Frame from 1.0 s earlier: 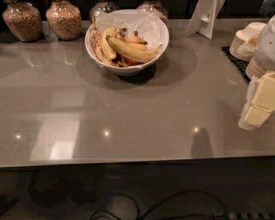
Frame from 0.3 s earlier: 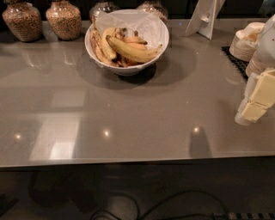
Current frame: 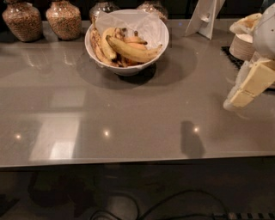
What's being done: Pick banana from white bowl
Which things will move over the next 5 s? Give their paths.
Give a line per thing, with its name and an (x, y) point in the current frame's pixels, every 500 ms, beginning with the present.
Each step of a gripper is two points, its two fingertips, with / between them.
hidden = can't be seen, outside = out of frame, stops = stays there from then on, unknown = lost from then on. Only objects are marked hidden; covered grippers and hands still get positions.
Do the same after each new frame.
robot gripper: (229, 107)/(232, 29) (201, 75)/(207, 7) (168, 46)/(174, 0) (160, 46)/(165, 0) (140, 46)/(143, 0) (130, 46)/(130, 17) (125, 50)/(126, 28) (124, 57)/(127, 36) (125, 61)/(129, 40) (128, 61)/(131, 43) (130, 61)/(134, 45)

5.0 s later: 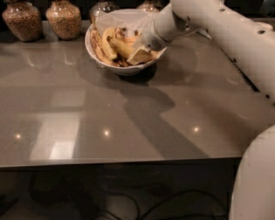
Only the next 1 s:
large yellow banana: (134, 52) (133, 46) (129, 36)
robot gripper: (130, 61)/(134, 45) (131, 56)/(134, 39) (129, 47)/(132, 28)

